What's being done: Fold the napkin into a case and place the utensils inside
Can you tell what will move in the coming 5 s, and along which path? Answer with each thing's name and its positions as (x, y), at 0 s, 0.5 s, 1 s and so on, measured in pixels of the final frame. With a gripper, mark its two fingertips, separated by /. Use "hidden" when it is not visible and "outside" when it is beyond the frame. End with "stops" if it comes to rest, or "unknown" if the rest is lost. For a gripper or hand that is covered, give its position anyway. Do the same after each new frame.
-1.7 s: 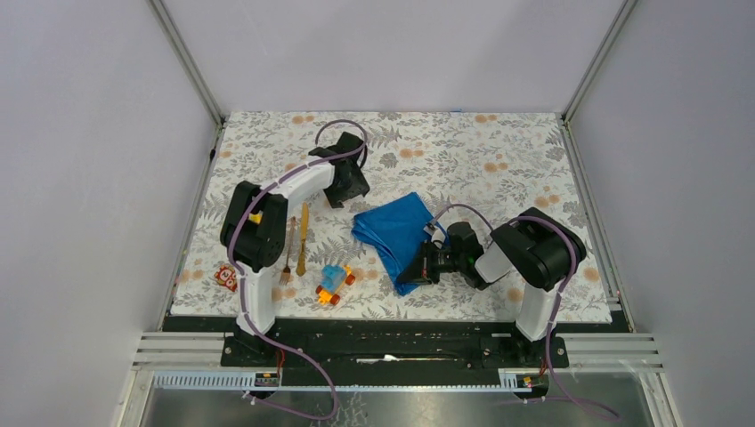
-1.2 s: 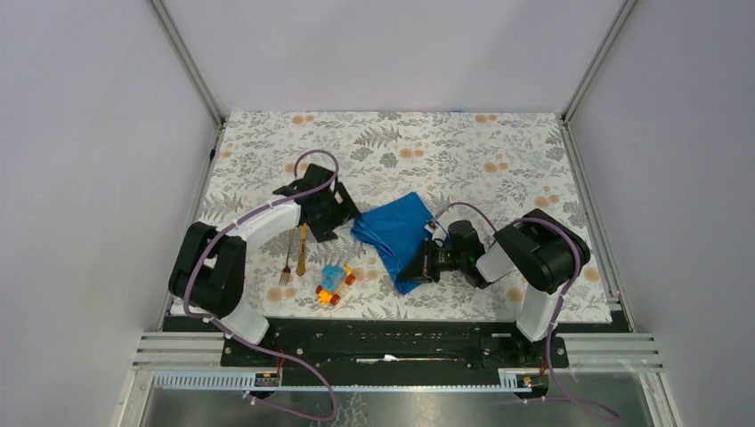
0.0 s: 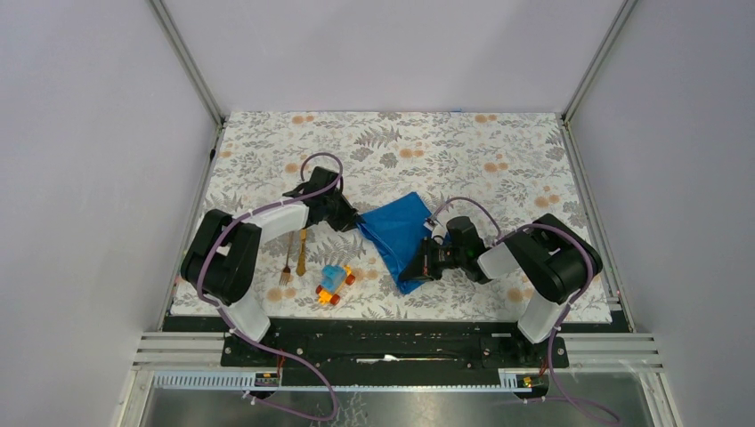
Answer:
blue cloth napkin: (401, 238) (387, 241) (401, 243) (394, 241) (392, 244) (409, 249) (409, 249) (409, 249) (409, 249) (411, 248) (416, 248)
robot's left gripper: (361, 224)/(363, 221) (342, 214)/(342, 214) (362, 210)/(362, 210) (353, 199)/(353, 199) (366, 205)/(366, 205) (382, 205)/(382, 205) (383, 208)/(383, 208) (382, 209)/(382, 209) (382, 208)/(382, 208) (373, 201)/(386, 191) (376, 200)/(391, 192)
robot's right gripper: (399, 277)/(399, 277) (372, 277)/(372, 277) (382, 276)/(382, 276) (368, 271)/(368, 271) (371, 274)/(371, 274) (383, 275)/(383, 275) (384, 266)/(399, 267) (381, 227)/(401, 224) (382, 217)/(386, 217) (392, 211)/(392, 211) (408, 216)/(408, 216)

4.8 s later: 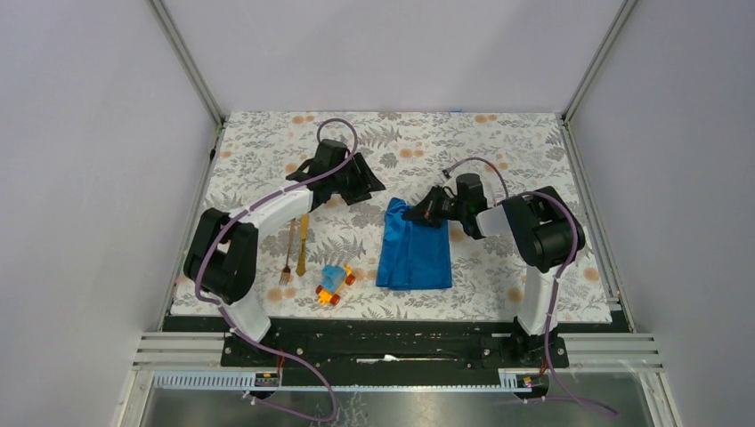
robot's left gripper: (371, 196)/(384, 187) (389, 213)/(399, 208) (388, 217)/(404, 211) (398, 252)/(417, 254) (399, 277)/(410, 280) (396, 282)/(405, 284) (397, 284)/(399, 285) (404, 280)/(404, 280) (421, 282)/(421, 282) (425, 282)/(425, 282) (427, 282)/(428, 282)
robot's right gripper: (403, 216)/(403, 216) (412, 217)/(412, 217) (412, 217)/(416, 221) (419, 233)/(430, 237) (422, 270)/(424, 271) (421, 275)/(424, 276) (421, 277)/(422, 277) (420, 277)/(421, 278) (421, 277)/(422, 277) (426, 277)/(427, 277) (432, 276)/(433, 277)

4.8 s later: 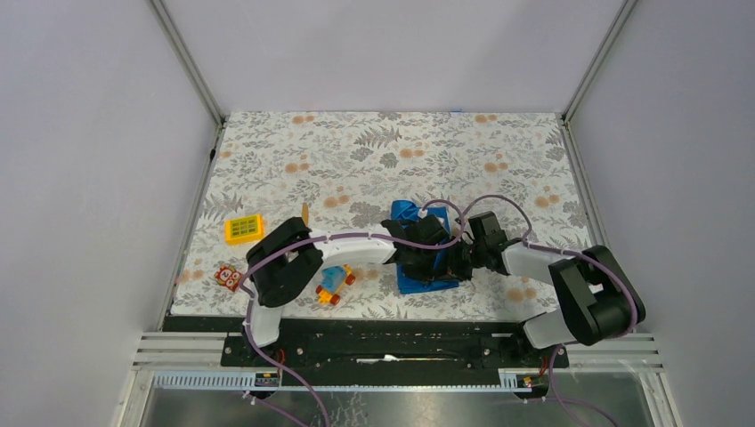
robot's left gripper: (427, 282)/(428, 282) (424, 282)/(432, 284) (415, 237)/(429, 237) (406, 211)/(409, 210) (414, 212)/(415, 211) (419, 209)/(420, 208) (420, 206)/(426, 203) (429, 202)/(442, 200) (419, 268)/(445, 278) (433, 273)/(457, 284) (435, 280)/(440, 283)
robot's right gripper: (430, 278)/(431, 278) (431, 279)/(432, 279) (430, 266)/(436, 268) (409, 269)/(411, 270) (414, 274)/(416, 275) (424, 274)/(426, 274) (427, 272)/(435, 274) (448, 260)/(461, 267) (437, 259)/(454, 269) (478, 247)/(501, 266) (470, 248)/(493, 265)

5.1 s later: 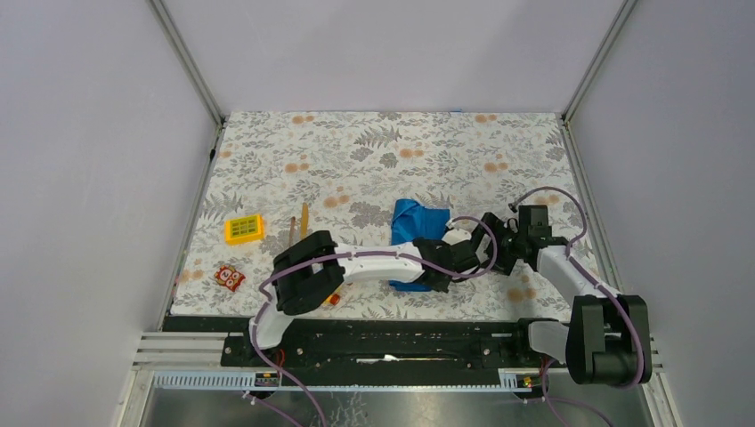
robot's left gripper: (434, 281)/(434, 281) (426, 269)/(426, 269) (430, 275)/(430, 275) (433, 279)/(433, 279) (424, 277)/(441, 282) (412, 229)/(412, 229) (414, 231)/(414, 231) (411, 229)/(413, 229) (400, 222)/(406, 220) (398, 232)/(399, 232) (402, 230)/(403, 230)
robot's right gripper: (459, 248)/(480, 264) (433, 234)/(443, 251) (436, 226)/(445, 245) (439, 228)/(441, 232) (440, 225)/(440, 225) (437, 229)/(437, 229) (418, 225)/(418, 225) (411, 225)/(411, 225) (413, 227)/(413, 227) (411, 226)/(411, 226) (402, 226)/(402, 226)

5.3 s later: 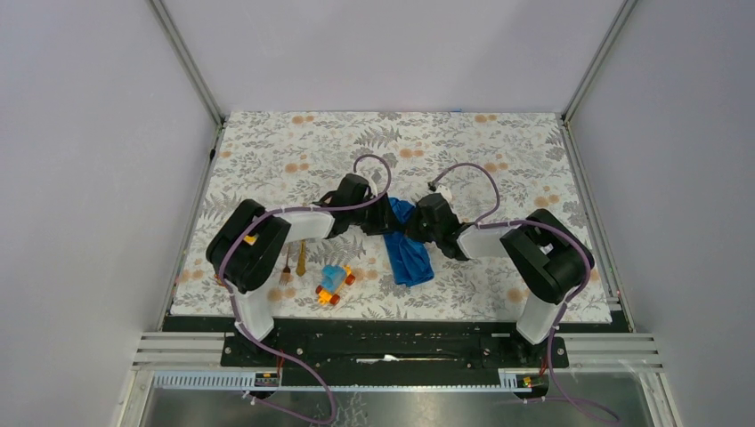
robot's right gripper: (402, 228)/(402, 228) (402, 229)/(402, 229) (397, 226)/(397, 226) (394, 229)/(394, 229) (395, 229)/(395, 229) (397, 229)/(397, 229) (398, 224)/(411, 228) (402, 210)/(420, 213) (401, 206)/(413, 207) (402, 204)/(412, 206) (408, 205)/(408, 205)

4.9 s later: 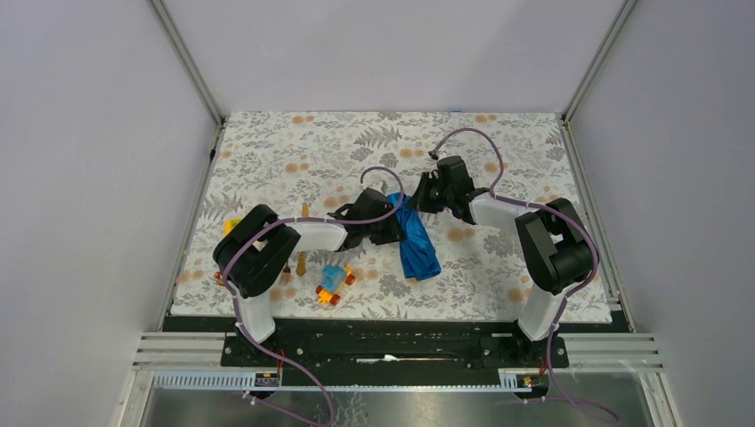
robot's left gripper: (399, 239)/(405, 237) (374, 211)/(388, 209) (390, 203)/(400, 205) (389, 204)/(396, 206) (394, 205)/(394, 205) (394, 203)/(394, 203) (392, 206)/(392, 206) (396, 207)/(396, 207) (387, 209)/(387, 209) stops
robot's right gripper: (408, 205)/(408, 205) (407, 203)/(407, 203) (405, 203)/(405, 203) (405, 203)/(405, 203) (402, 205)/(402, 205) (395, 207)/(395, 207) (400, 208)/(404, 211) (395, 206)/(395, 206) (394, 206)/(397, 209) (395, 208)/(396, 209) (387, 203)/(390, 207)

